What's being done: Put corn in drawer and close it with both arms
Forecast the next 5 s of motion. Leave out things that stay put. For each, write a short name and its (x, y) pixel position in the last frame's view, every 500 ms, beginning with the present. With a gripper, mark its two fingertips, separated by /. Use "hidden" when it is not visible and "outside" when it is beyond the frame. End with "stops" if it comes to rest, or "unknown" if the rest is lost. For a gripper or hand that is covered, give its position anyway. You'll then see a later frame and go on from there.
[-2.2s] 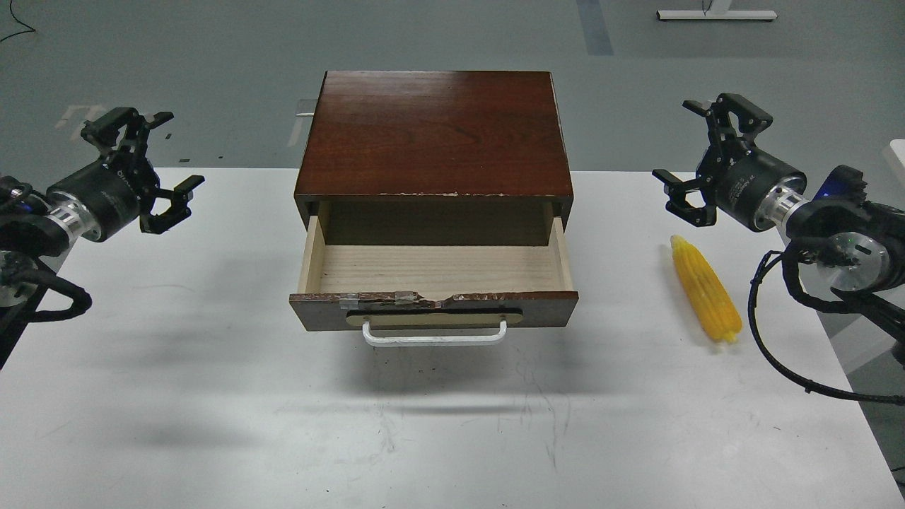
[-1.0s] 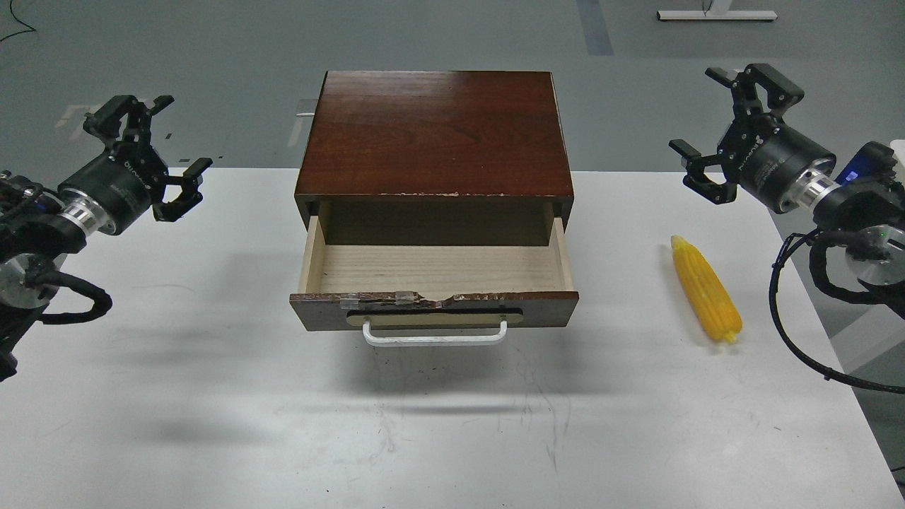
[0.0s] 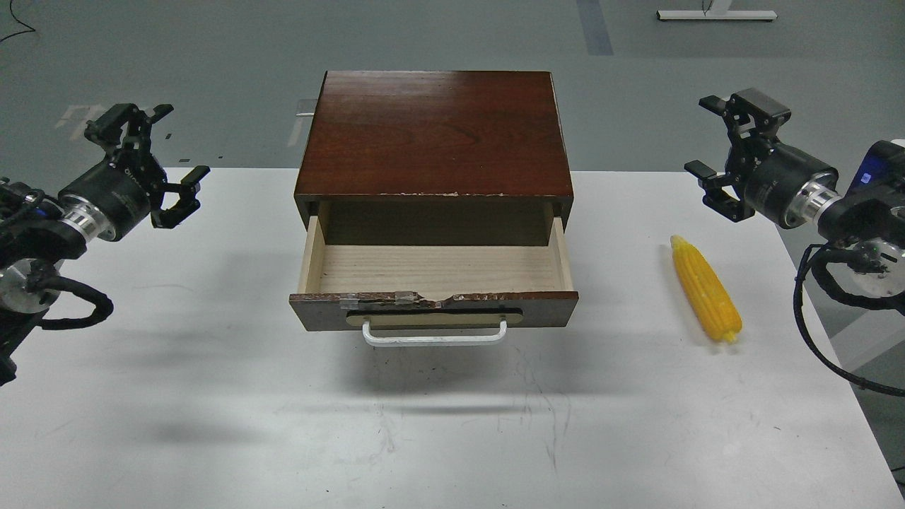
yellow corn cob: (706, 290) (705, 290) (703, 288) (693, 217) (554, 97) (381, 221) (412, 258) (410, 281) stops
robot's left gripper: (158, 102)/(197, 159) (162, 119)/(199, 173) (151, 134)/(189, 187) (149, 136)/(187, 189) (135, 132)/(174, 185) (98, 119)/(140, 175) (88, 119)/(129, 175) (91, 118)/(132, 175) (91, 116)/(134, 172) (183, 45)/(165, 71) (395, 210)/(395, 210)
robot's right gripper: (703, 104)/(689, 157) (700, 246)/(750, 248) (669, 284)/(688, 281) (691, 214)/(691, 214) (449, 31)/(449, 31) (375, 253)/(376, 213) (398, 280)/(399, 206) (336, 74)/(388, 48) (715, 13)/(680, 82) (747, 89)/(710, 149) (748, 131)/(716, 188)

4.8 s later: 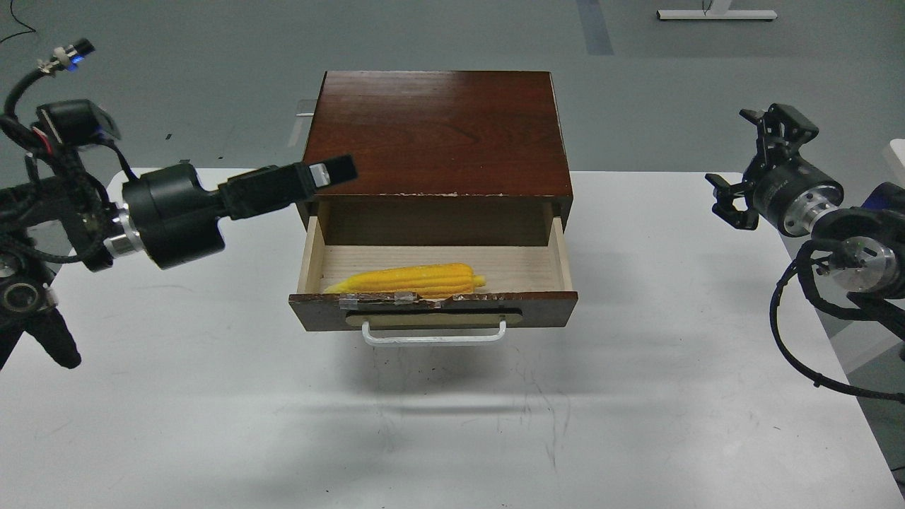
yellow corn cob: (410, 281) (410, 281) (410, 281) (410, 281) (410, 278) (410, 260) (410, 243) (410, 230) hidden hidden hidden
wooden drawer with white handle: (434, 269) (434, 269) (434, 269) (434, 269) (434, 265) (434, 248) (434, 231) (434, 218) (434, 206) stops
robot's left gripper: (353, 156)/(353, 156) (421, 320)/(421, 320) (460, 421)/(460, 421) (450, 371)/(450, 371) (443, 363)/(443, 363) (432, 330)/(432, 330) (444, 304)/(443, 304) (450, 290)/(447, 290) (456, 268)/(452, 268) (460, 251)/(456, 250) (464, 242)/(460, 242)
robot's right gripper: (746, 114)/(712, 172) (762, 143)/(734, 199) (770, 157)/(744, 213) (766, 164)/(741, 219) (767, 164)/(742, 219) (769, 167)/(745, 221) (761, 167)/(738, 221) stops

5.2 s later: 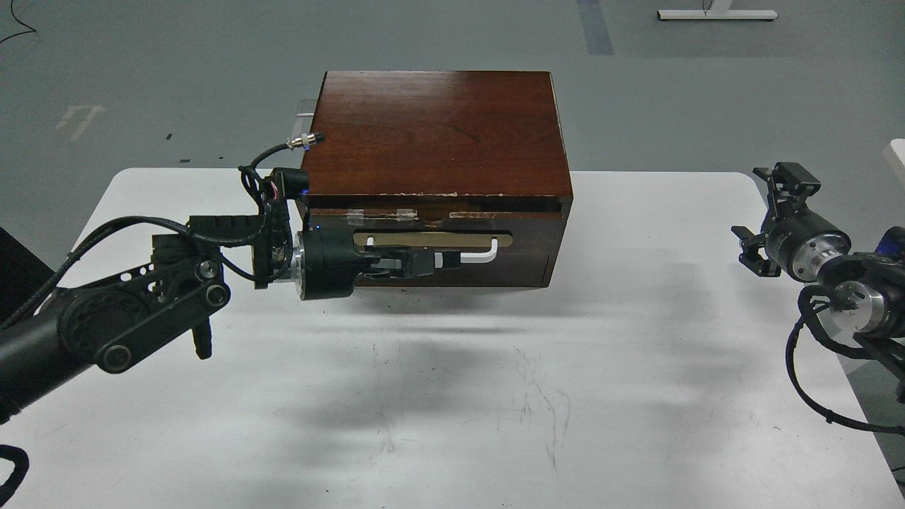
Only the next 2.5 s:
robot's left gripper: (462, 252)/(458, 252) (458, 276)/(454, 275) (446, 256)/(441, 257) (455, 253)/(445, 254) (454, 203)/(443, 227) (184, 99)/(215, 157)
robot's right gripper: (759, 172)/(737, 225) (755, 173)/(734, 226) (754, 173)/(732, 227) (756, 175)/(735, 228) (756, 175)/(736, 228) (748, 100)/(707, 153)

